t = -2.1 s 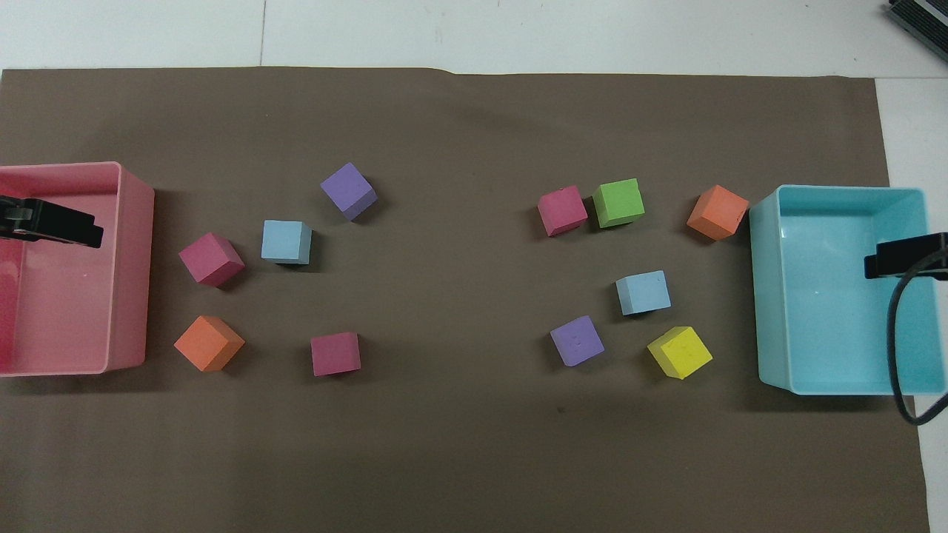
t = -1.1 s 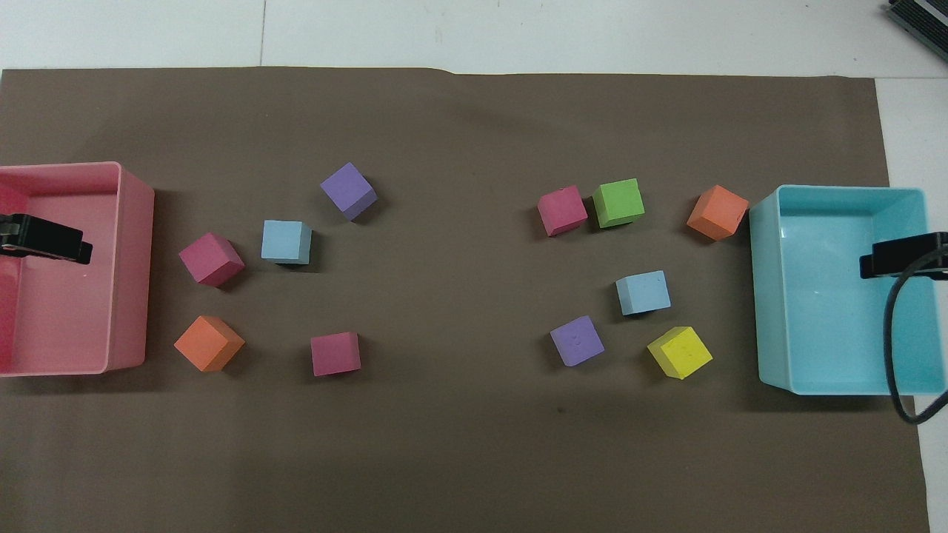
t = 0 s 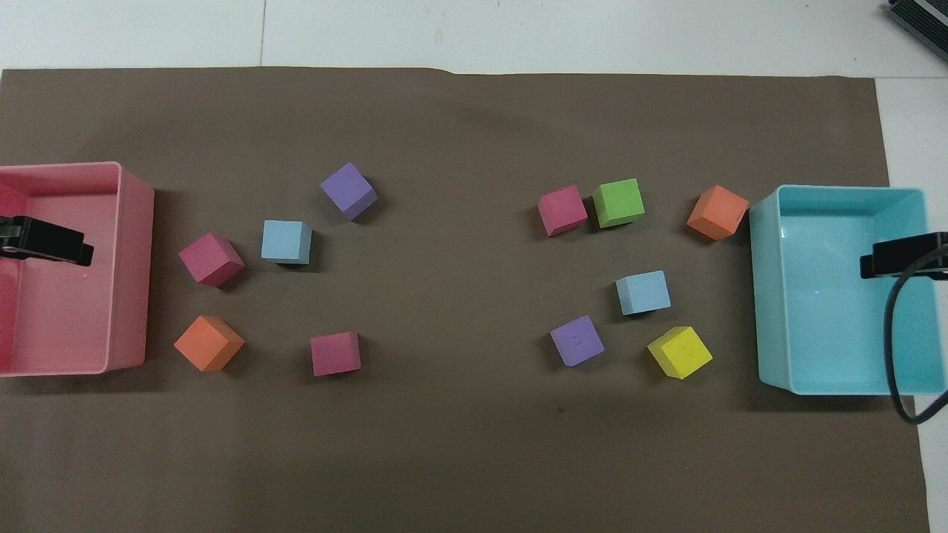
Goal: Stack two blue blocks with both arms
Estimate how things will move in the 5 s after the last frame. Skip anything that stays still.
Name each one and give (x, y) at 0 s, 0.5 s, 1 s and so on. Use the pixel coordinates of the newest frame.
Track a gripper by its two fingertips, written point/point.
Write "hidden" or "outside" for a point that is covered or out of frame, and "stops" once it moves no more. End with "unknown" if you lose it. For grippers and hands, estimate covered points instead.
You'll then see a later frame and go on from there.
light blue block: (643, 293) (643, 293) (643, 293) (643, 293) (643, 293) (643, 293) (643, 293) (644, 293) (642, 286) (625, 244) (555, 235)
robot's right gripper: outside/(869, 266) (900, 259)/(818, 258) (817, 253)/(747, 264) (736, 265)/(677, 280) (694, 282)/(641, 295) (676, 290)/(626, 302) (670, 297)/(621, 307) (660, 307)/(625, 314) (661, 289)/(629, 294) (635, 267)/(604, 271) (554, 262)/(523, 263)

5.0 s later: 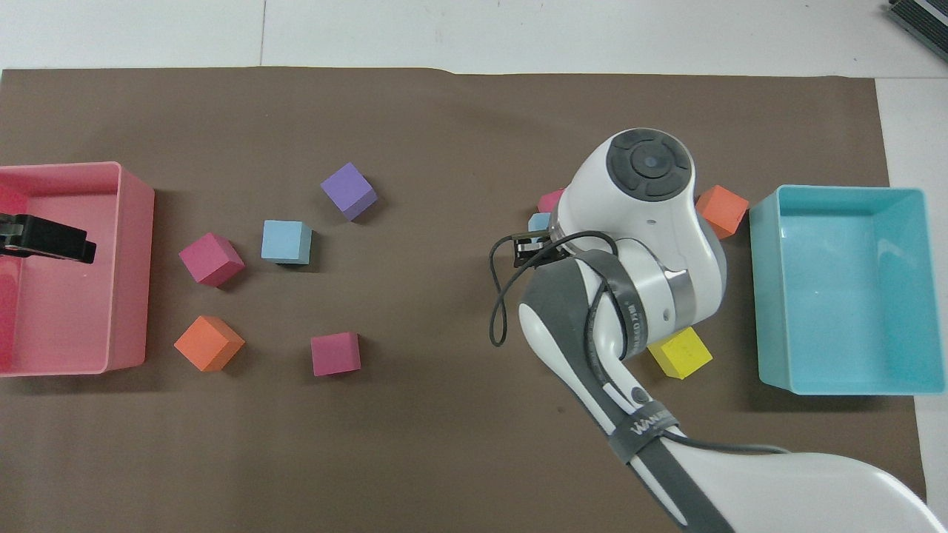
light blue block: (555, 235) hidden hidden hidden hidden hidden hidden (461, 278) stops
robot's left gripper: (82, 255)/outside (81, 255)/outside (78, 253)/outside (80, 253)/outside (82, 254)/outside (88, 252)/(4, 246) (90, 245)/(6, 239) (183, 223)/(108, 219) (249, 234)/(185, 229) (295, 239)/(239, 234) (305, 240)/(252, 236)
robot's right gripper: (556, 262)/(525, 263) (490, 270)/(461, 271) (474, 280)/(446, 282) (472, 296)/(444, 298) (475, 298)/(444, 300) (480, 281)/(425, 285) (520, 251)/(457, 250) (541, 246)/(483, 234) (566, 247)/(535, 239) (534, 261)/(534, 261) (502, 275)/(501, 275)

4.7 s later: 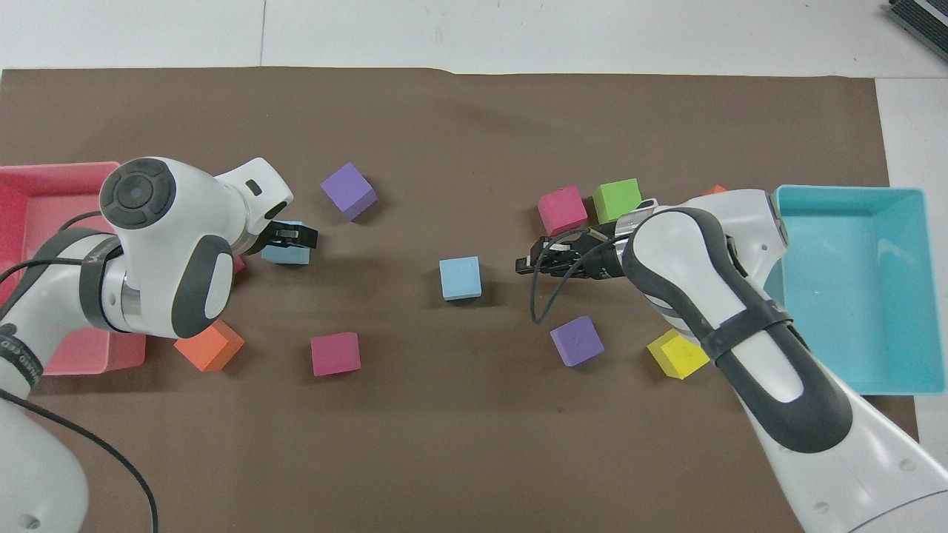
light blue block: (286, 243) (286, 243) (286, 243) (287, 241) (290, 236) (299, 230) (317, 224) (399, 237) (438, 254) hidden hidden
robot's left gripper: (302, 240)/(249, 235) (308, 239)/(256, 235) (310, 245)/(259, 242) (309, 244)/(278, 243) (305, 236)/(272, 236) (319, 233)/(285, 233) (352, 225)/(318, 225) (415, 237)/(380, 239) (456, 258)/(421, 260) (480, 279)/(446, 282) (480, 280)/(446, 283)
robot's right gripper: (520, 267)/(520, 267) (500, 274)/(499, 274) stops

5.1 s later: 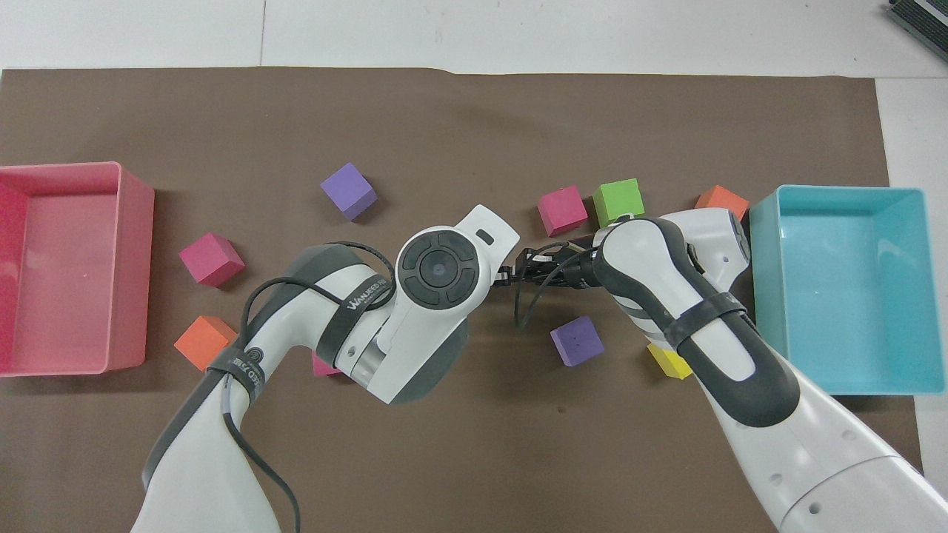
robot's left gripper: (477, 278)/(443, 281) (465, 266)/(430, 271) (471, 267)/(437, 272) (475, 270)/(441, 274) (478, 277)/(444, 280) (474, 280)/(441, 283) (474, 280)/(440, 284) (469, 276)/(435, 280) (479, 268)/(423, 275) (433, 253)/(370, 262) (273, 257)/(203, 254)
robot's right gripper: (504, 276)/(504, 276) (504, 276)/(504, 276) (504, 276)/(504, 276) (504, 276)/(504, 276) (504, 276)/(504, 276) (504, 276)/(504, 276) (504, 276)/(504, 276) (504, 276)/(504, 276) (504, 277)/(504, 277) (511, 270)/(508, 269) (565, 253)/(535, 243)

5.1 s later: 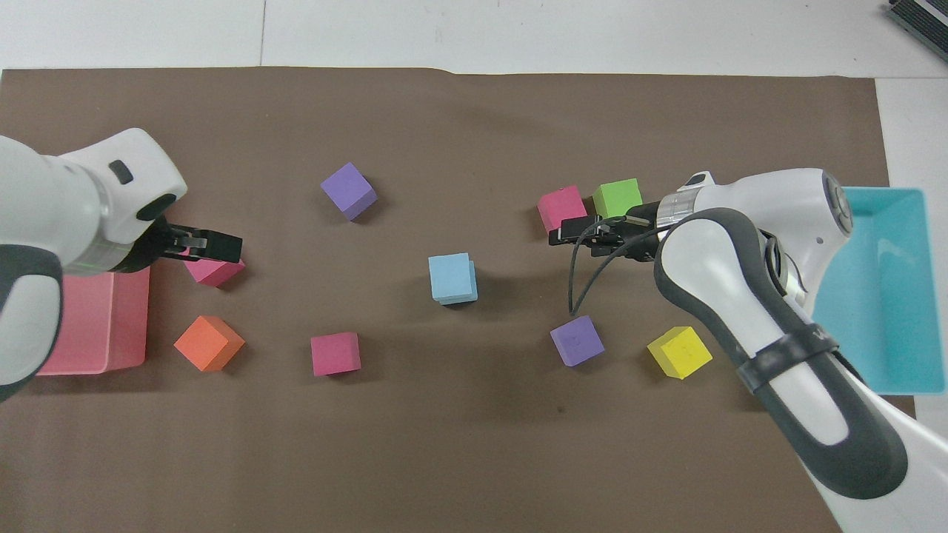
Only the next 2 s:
robot's left gripper: (232, 253)/(159, 246) (117, 238)/(29, 231) (116, 241)/(29, 234) (115, 260)/(28, 254) (115, 259)/(27, 255)
robot's right gripper: (588, 249)/(550, 239) (678, 239)/(622, 241) (806, 240)/(737, 239) (918, 264)/(834, 258) (942, 258)/(852, 253)

